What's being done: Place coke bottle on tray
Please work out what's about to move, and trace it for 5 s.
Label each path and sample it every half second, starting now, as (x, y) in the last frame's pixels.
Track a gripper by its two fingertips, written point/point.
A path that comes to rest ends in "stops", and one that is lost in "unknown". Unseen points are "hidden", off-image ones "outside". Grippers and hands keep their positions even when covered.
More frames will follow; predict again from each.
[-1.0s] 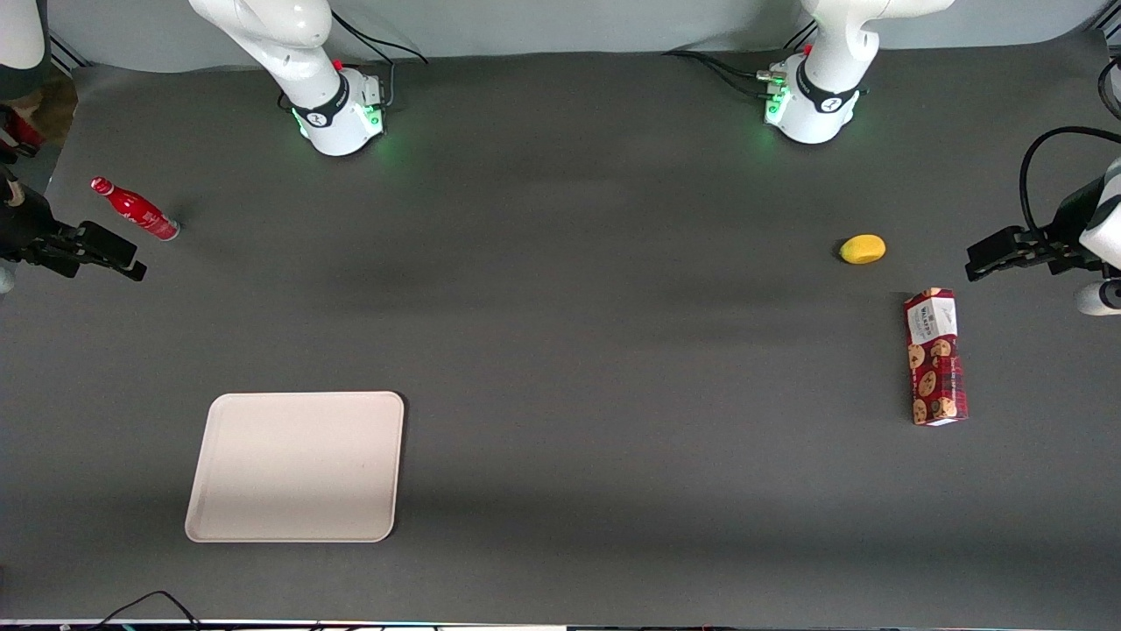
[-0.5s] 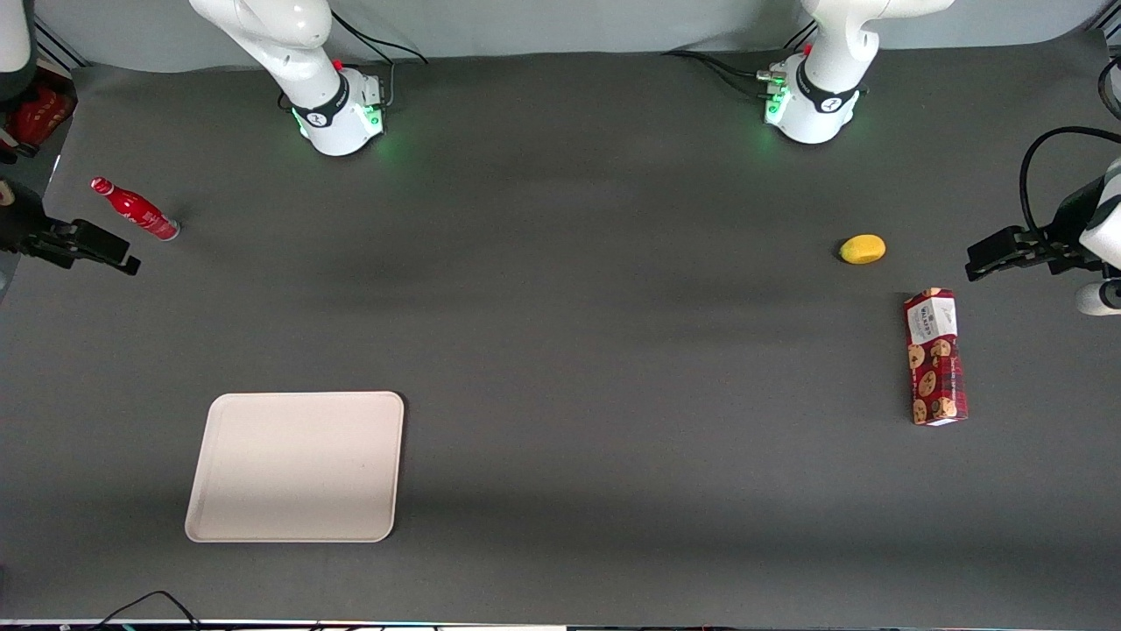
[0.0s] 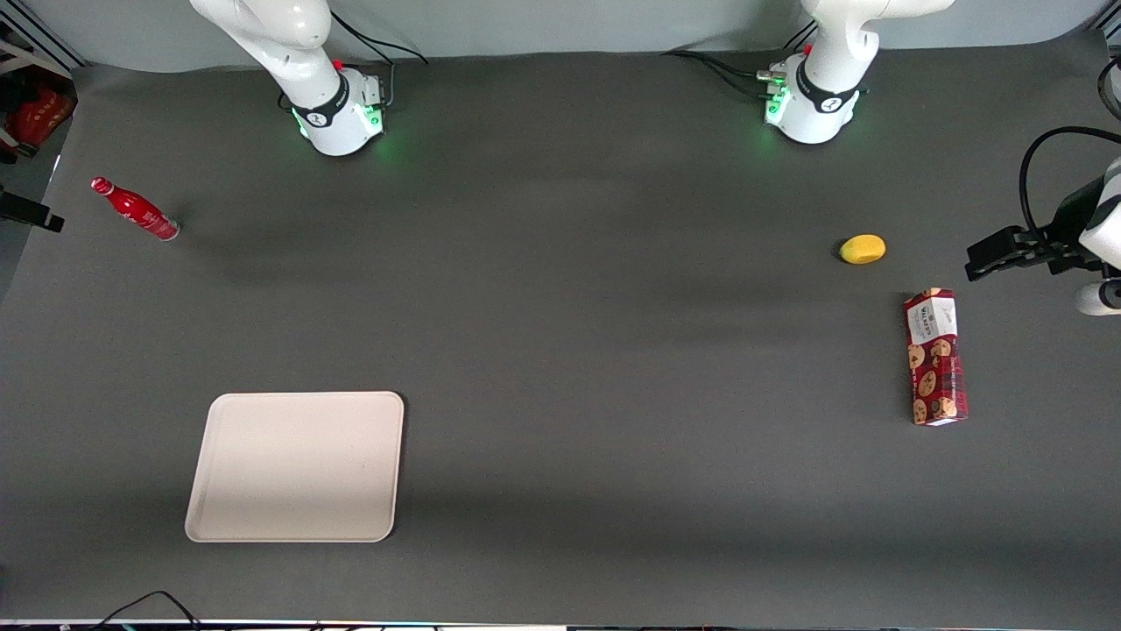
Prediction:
red coke bottle: (138, 210) (138, 210) (138, 210) (138, 210) (138, 210) (139, 211) (140, 212) (139, 212) (137, 212) (81, 209) (27, 229)
gripper: (1, 215)/(58, 225) (18, 181)/(64, 189) (69, 184)/(111, 191) (80, 180)/(121, 187) (89, 185)/(127, 191) (98, 189)/(125, 193) (103, 196)/(125, 199) (105, 199)/(121, 201) (105, 199)/(122, 201) (31, 188)/(51, 190) outside

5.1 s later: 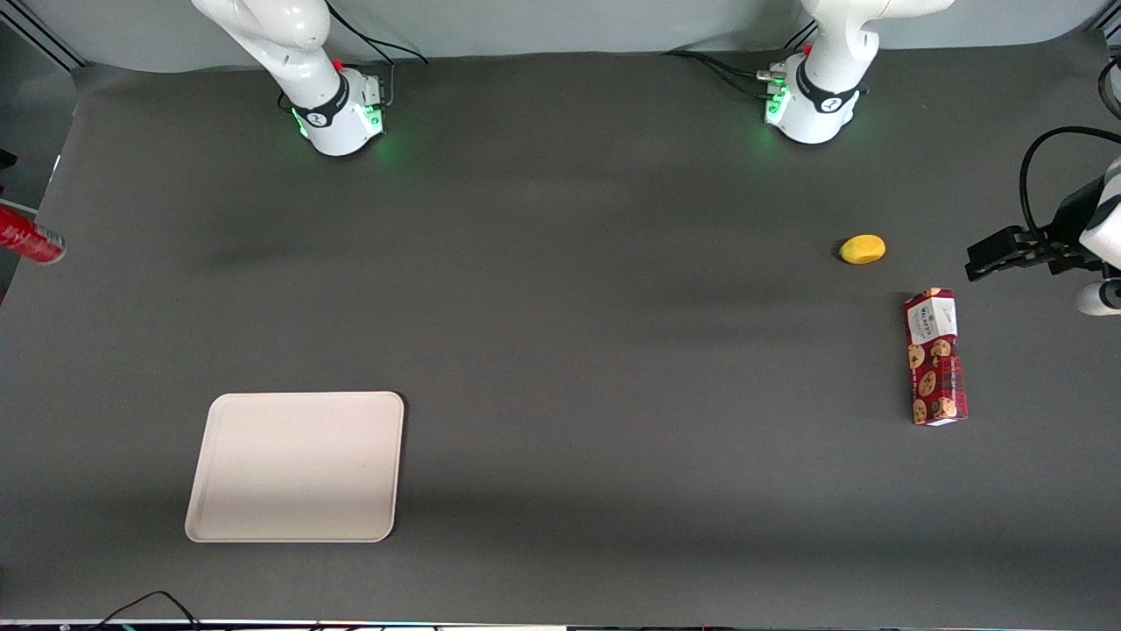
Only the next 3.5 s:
red coke bottle: (16, 233) (74, 344) (146, 415) (173, 438) (185, 445) stops
gripper: outside (25, 334)/(50, 336) (111, 415)/(132, 417) (145, 438)/(165, 439) (153, 446)/(174, 446) (115, 454)/(170, 454) (76, 378)/(140, 376) (105, 293)/(172, 293)

